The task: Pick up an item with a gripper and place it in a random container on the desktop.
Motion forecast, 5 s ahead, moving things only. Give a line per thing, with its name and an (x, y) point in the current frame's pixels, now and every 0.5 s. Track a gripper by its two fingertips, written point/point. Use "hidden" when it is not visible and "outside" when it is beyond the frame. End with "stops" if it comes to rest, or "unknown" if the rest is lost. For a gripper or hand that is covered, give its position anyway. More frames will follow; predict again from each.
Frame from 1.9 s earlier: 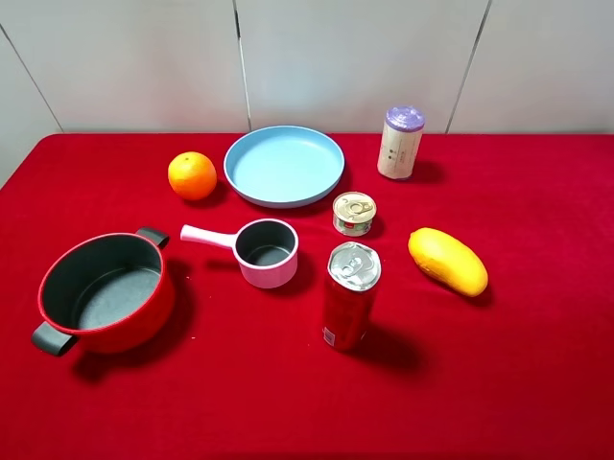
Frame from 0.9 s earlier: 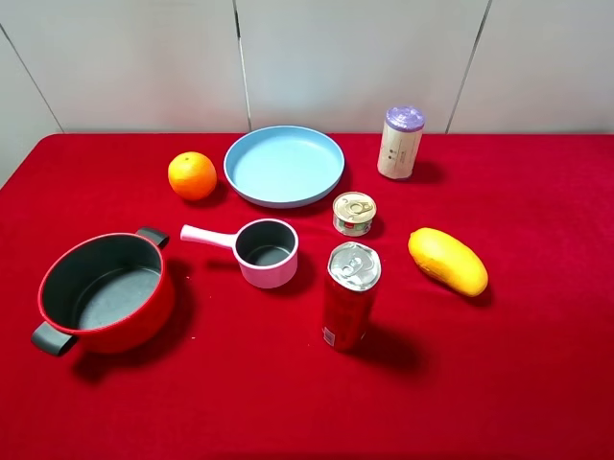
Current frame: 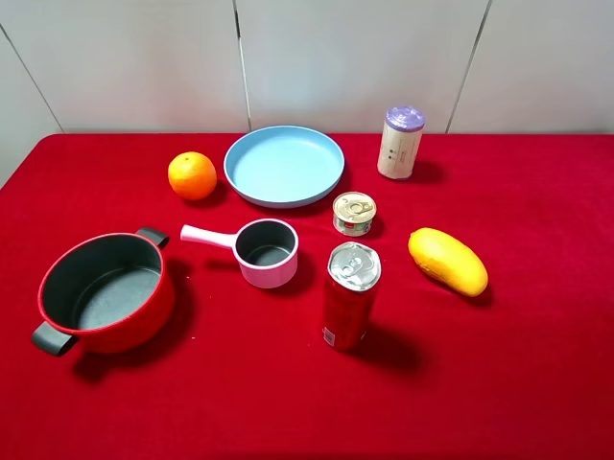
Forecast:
black robot gripper: outside outside outside outside (550, 186)/(546, 169) (504, 193)/(498, 175) (433, 221)/(425, 204) (394, 236)/(386, 220) (373, 252)/(365, 235) (360, 265)/(353, 249) (333, 289)/(331, 270)

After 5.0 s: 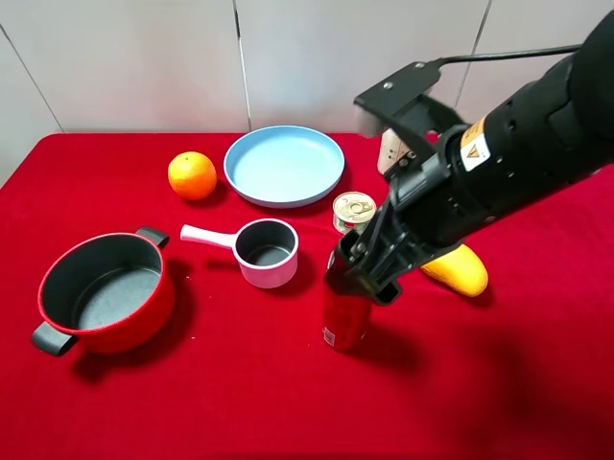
tall red soda can: (350, 296) (350, 296) (350, 296) (350, 296) (350, 296) (350, 296) (350, 296) (350, 295) (353, 298) (348, 272) (335, 210)
black robot gripper: (333, 289)/(331, 270) (326, 301)/(325, 280) (321, 304)/(323, 283) (321, 314)/(328, 286) (320, 324)/(332, 289) (319, 331)/(336, 291) (320, 327)/(338, 290) (320, 325)/(339, 290) (323, 328)/(343, 292) (315, 297)/(338, 263) (302, 228)/(329, 198)

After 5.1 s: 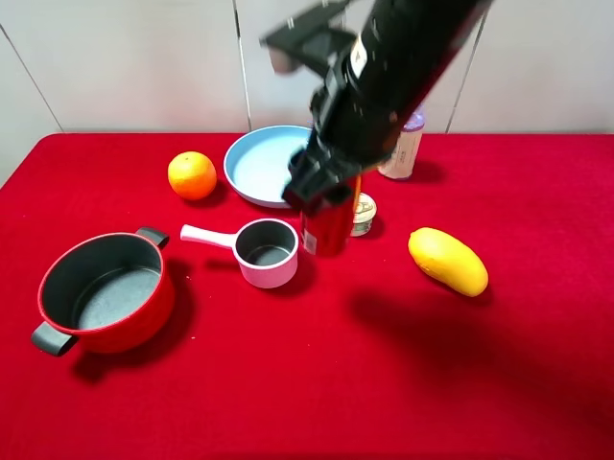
tall red soda can: (332, 193) (304, 129) (290, 133) (276, 171) (269, 195) (262, 203) (260, 206) (263, 216) (266, 224) stops
black robot gripper: (299, 209)/(326, 180) (272, 136)/(303, 112) (264, 141)/(294, 116) (254, 180)/(281, 155) (247, 205)/(273, 179) (242, 214)/(268, 188) (239, 217)/(265, 191) (238, 222)/(269, 187) (237, 224)/(274, 180) (238, 221)/(277, 176) (251, 184)/(287, 143)

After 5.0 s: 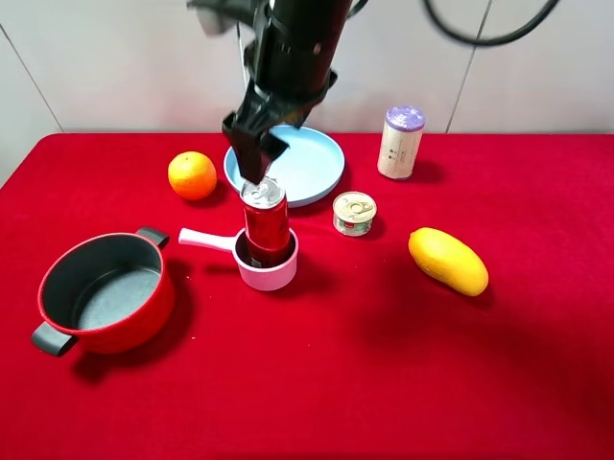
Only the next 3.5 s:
black robot gripper: (252, 181)/(288, 140) (310, 180)/(332, 143) (406, 239)/(410, 212) (476, 282)/(466, 263) outside outside outside outside

